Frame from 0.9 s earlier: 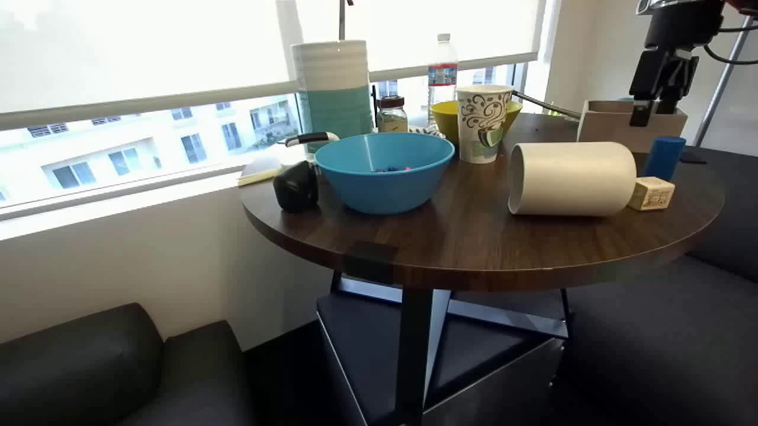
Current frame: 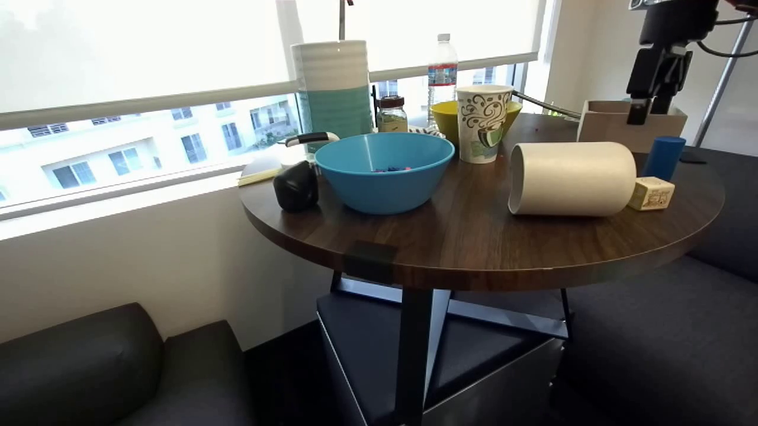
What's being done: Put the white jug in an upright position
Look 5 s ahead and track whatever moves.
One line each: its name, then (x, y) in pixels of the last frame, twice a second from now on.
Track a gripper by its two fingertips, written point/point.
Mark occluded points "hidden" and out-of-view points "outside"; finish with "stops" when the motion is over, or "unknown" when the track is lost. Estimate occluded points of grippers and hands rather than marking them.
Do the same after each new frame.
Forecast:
white jug: (572, 179) (572, 179) (572, 179) (572, 179) (572, 179) (572, 179) (572, 179) (576, 178) (580, 177) (584, 175) (587, 173)
gripper: (656, 119)/(635, 124) (640, 85)/(627, 99) (645, 92)/(632, 100) (653, 99)/(639, 110) (631, 106)/(611, 119) (585, 109)/(544, 123) (576, 126)/(518, 142) (586, 134)/(519, 155) (599, 133)/(527, 157) (603, 136)/(530, 162) (593, 136)/(533, 156)

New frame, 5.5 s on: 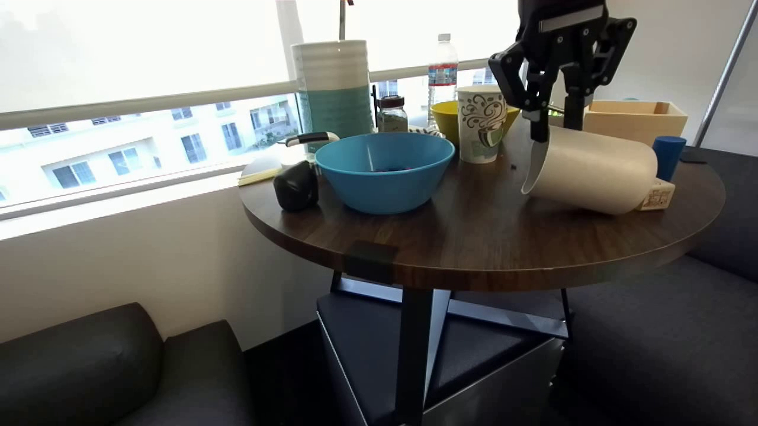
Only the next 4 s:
white jug: (590, 170) (548, 159) (547, 155) (532, 137) (537, 148) (547, 150) (589, 159) stops
gripper: (570, 130)/(539, 139) (551, 123)/(548, 124) (550, 116)/(547, 117) (529, 96)/(527, 97) (525, 108)/(524, 108) (526, 105)/(525, 105) (528, 94)/(527, 101) (544, 77)/(540, 89) (629, 4)/outside

